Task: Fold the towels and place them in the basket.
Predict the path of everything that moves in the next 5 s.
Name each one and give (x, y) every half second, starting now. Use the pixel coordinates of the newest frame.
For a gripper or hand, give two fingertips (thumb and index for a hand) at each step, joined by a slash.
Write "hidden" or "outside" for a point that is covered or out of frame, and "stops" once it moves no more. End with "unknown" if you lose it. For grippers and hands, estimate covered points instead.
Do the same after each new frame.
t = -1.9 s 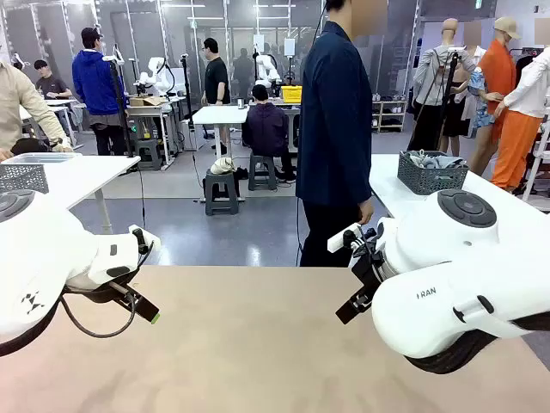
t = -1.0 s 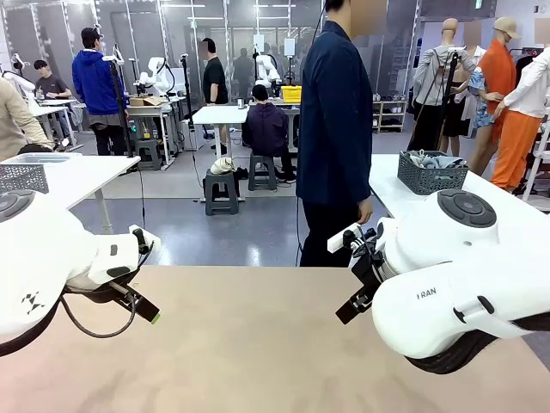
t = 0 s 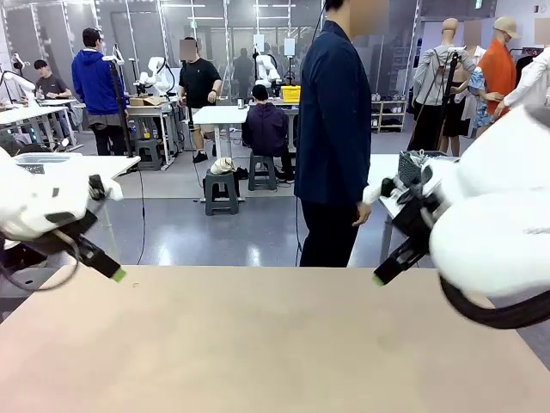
hand on the left: (361, 220)/(352, 225) (361, 219)/(352, 224) (362, 219)/(354, 223) (363, 219)/(355, 224) (366, 222)/(357, 227) (367, 225)/(358, 230) (363, 222)/(354, 227) (359, 219)/(350, 223) (355, 216)/(345, 220) (393, 188)/(390, 196) (431, 160)/(434, 171)
robot's left gripper: (121, 278)/(95, 257) (94, 201)/(65, 176) (53, 172)/(22, 147) (61, 177)/(31, 152) (19, 114)/outside outside outside outside outside stops
robot's right gripper: (406, 258)/(377, 281) (452, 168)/(418, 199) (468, 143)/(431, 176) (468, 143)/(431, 176) (515, 81)/(473, 109) outside outside outside outside outside outside

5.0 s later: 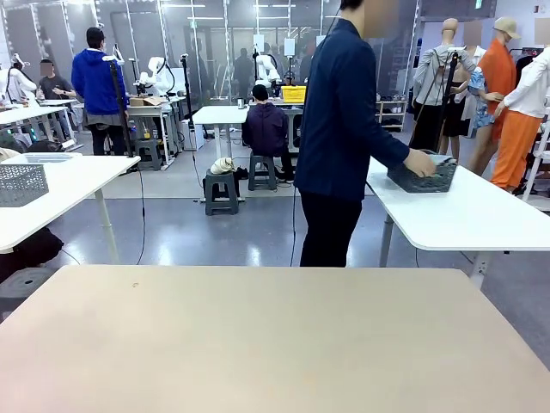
light blue towel: (427, 165) (385, 162) (409, 133) (416, 130) (413, 140) (408, 150) stops
dark gray perforated basket: (422, 172) (382, 165) (411, 135) (423, 124) (427, 116) (427, 124) (423, 168) (463, 197) (497, 205) (507, 205) (510, 206)
green towel: hidden hidden hidden (416, 138) (416, 150) (412, 159) hidden hidden (411, 161) stops
green towel: hidden hidden hidden (418, 136) (420, 148) (414, 159) hidden hidden (412, 161) stops
light gray towel: hidden hidden (408, 123) (399, 149) (394, 158) (393, 158) hidden (393, 158) stops
hand on the left: (431, 160)/(434, 171) (400, 157)/(396, 166) (417, 129)/(420, 136) (427, 118)/(433, 124) (431, 109)/(438, 115) (433, 116)/(440, 122) (437, 158)/(442, 170) (386, 217)/(383, 230) (304, 230)/(294, 236) (319, 220)/(311, 227) (357, 215)/(349, 223)
hand on the right: outside outside (394, 112)/(399, 114) outside outside (400, 110)/(407, 110) outside (452, 180)/(464, 176) (466, 178)/(480, 177) (437, 167)/(445, 173) (413, 154)/(420, 157)

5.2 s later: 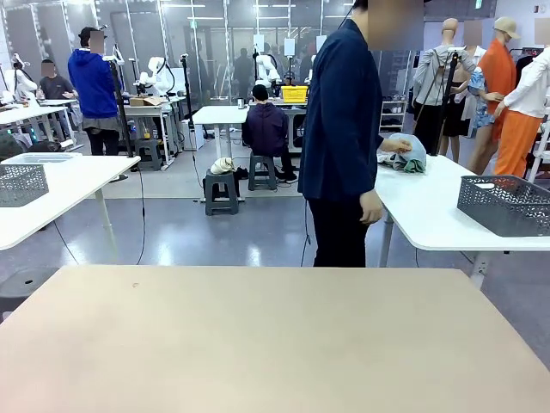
light blue towel: (406, 151) (406, 151) (406, 137) (407, 122) (388, 152) (349, 189) (288, 216) (254, 213) (244, 241) (240, 304) (249, 337)
green towel: (412, 161) (412, 161) (415, 159) (418, 157) (422, 158) stops
hand on the left: (379, 215)/(370, 224) (368, 230)/(357, 237) (379, 220)/(370, 227) (391, 210)/(382, 217) (379, 184)/(374, 193) (342, 176)/(337, 185) (279, 178)/(274, 186) (235, 168)/(234, 178) (204, 186)/(203, 201) (191, 215)/(183, 238) (199, 265)/(191, 286)
hand on the right: (405, 148)/(412, 148) (396, 161)/(400, 164) (396, 130)/(400, 128) (396, 100)/(401, 92) (395, 114)/(400, 115) (376, 138)/(377, 144) (315, 168)/(311, 178) (277, 184)/(273, 199) (302, 202)/(297, 217) (321, 226)/(316, 247) (321, 270)/(318, 289)

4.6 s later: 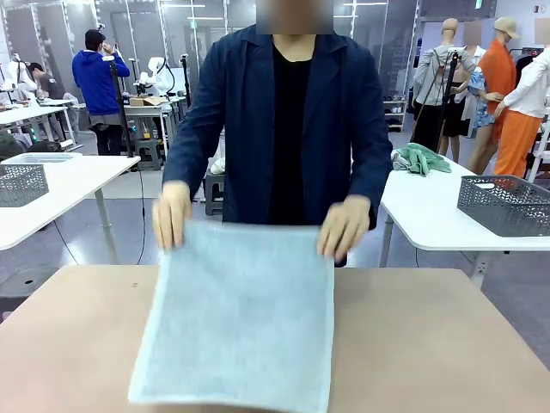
light blue towel: (239, 317) (251, 342) (253, 348) stops
green towel: (421, 160) (421, 160) (421, 160) (421, 160) (421, 160) (421, 160) (421, 160) hidden hidden hidden (393, 162)
hand on the left: (188, 221)/(179, 245) (201, 276)/(194, 296) (212, 265)/(210, 280) (214, 247)/(216, 257) (221, 259)/(218, 267) (278, 254)/(273, 262) (321, 227)/(314, 233) (342, 215)/(335, 222) (334, 219)/(327, 226) (376, 193)/(370, 201) (407, 164)/(404, 174)
hand on the right: (325, 231)/(320, 253) (321, 279)/(318, 298) (334, 265)/(337, 281) (342, 238)/(349, 249) (330, 221)/(331, 228) (353, 199)/(356, 207) (386, 162)/(392, 165) (394, 158)/(402, 158) (400, 161)/(409, 160) outside (384, 121)/(390, 119)
robot's left gripper: outside outside outside outside outside outside outside (36, 222)/(67, 167) (19, 309)/(76, 240) (8, 315)/(68, 246) (8, 315)/(68, 245)
robot's right gripper: outside outside outside outside outside outside outside (413, 172)/(431, 217) (415, 248)/(455, 307) (424, 264)/(469, 325) (423, 263)/(469, 324)

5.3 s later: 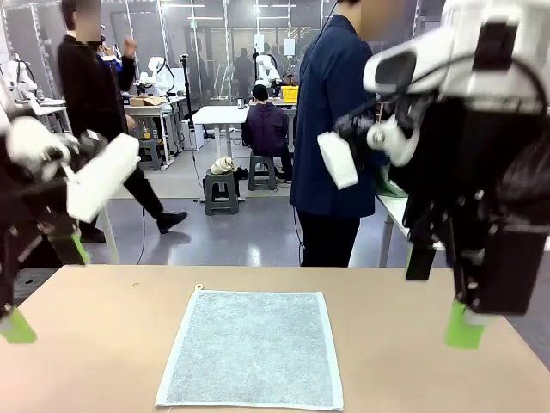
green towel: (389, 174) (385, 175) hidden (421, 155) (444, 151) (439, 158) (425, 168) (410, 179) (409, 183) stops
hand on the left: outside (410, 151)/(412, 159) outside (449, 129)/(451, 138) (454, 124)/(456, 132) (447, 135)/(448, 143) (437, 149)/(437, 158) (427, 163)/(425, 173) (440, 172)/(438, 181) (448, 183)/(444, 191) (447, 191)/(442, 198)
hand on the right: outside (385, 135)/(391, 138) (381, 143)/(387, 145) (411, 118)/(418, 122) (417, 111)/(424, 116) outside outside outside outside outside (385, 172)/(391, 176)
robot's left gripper: (21, 328)/(76, 259) (68, 400)/(105, 333) (125, 411)/(151, 352) outside/(166, 367) outside/(169, 364) outside/(164, 365) outside/(164, 369) outside/(169, 375) outside/(168, 378) outside/(168, 385) outside/(168, 384)
robot's right gripper: (418, 279)/(459, 339) (397, 349)/(422, 410) (357, 367)/outside (340, 364)/outside (339, 365)/outside (339, 361)/(347, 410) (337, 366)/(342, 411) (340, 384)/outside (339, 390)/outside (337, 393)/outside (336, 397)/outside

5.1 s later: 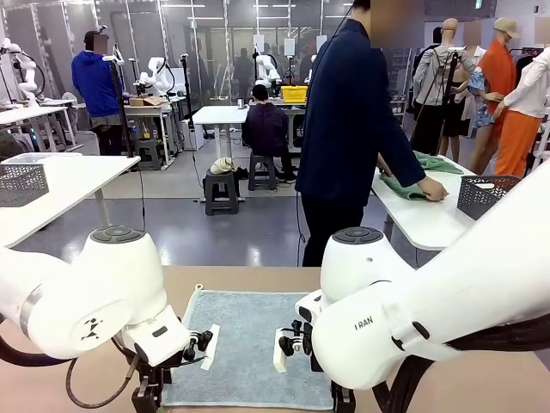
light blue towel: (253, 348) (253, 348) (253, 348) (253, 348) (253, 347) (251, 339) (251, 337) (250, 335) (250, 333) (251, 330) (251, 322)
green towel: (410, 185) (404, 178) (400, 173) (399, 173) (399, 180) (399, 182) (398, 182) (397, 182) hidden hidden hidden
hand on the left: (446, 192)/(442, 200) (413, 185)/(409, 193) (394, 180)/(391, 189) (387, 178)/(383, 187) (387, 180)/(383, 188) (392, 179)/(387, 188) (401, 179)/(398, 188) (411, 179)/(408, 188) outside outside outside
hand on the right: (385, 172)/(391, 176) (387, 160)/(395, 161) (389, 154)/(398, 154) (393, 156)/(403, 155) (399, 177)/(410, 173) (398, 183)/(406, 181) outside outside outside outside outside
robot's left gripper: outside/(168, 386) (163, 407)/(165, 399) (165, 402)/(166, 399) (165, 402)/(166, 399) (165, 400)/(165, 397) (163, 362)/(164, 359) (162, 349)/(162, 346) (161, 349)/(162, 346) (166, 323)/(167, 321) (177, 304)/(178, 302) (178, 294)/(179, 292)
robot's right gripper: (336, 398)/outside (336, 408)/outside (335, 406)/(335, 411) (335, 407)/(335, 410) (334, 406)/(334, 409) (329, 375)/(329, 379) (326, 362)/(327, 365) (327, 362)/(327, 365) (325, 341)/(326, 343) (323, 316)/(323, 318) (325, 301)/(325, 304)

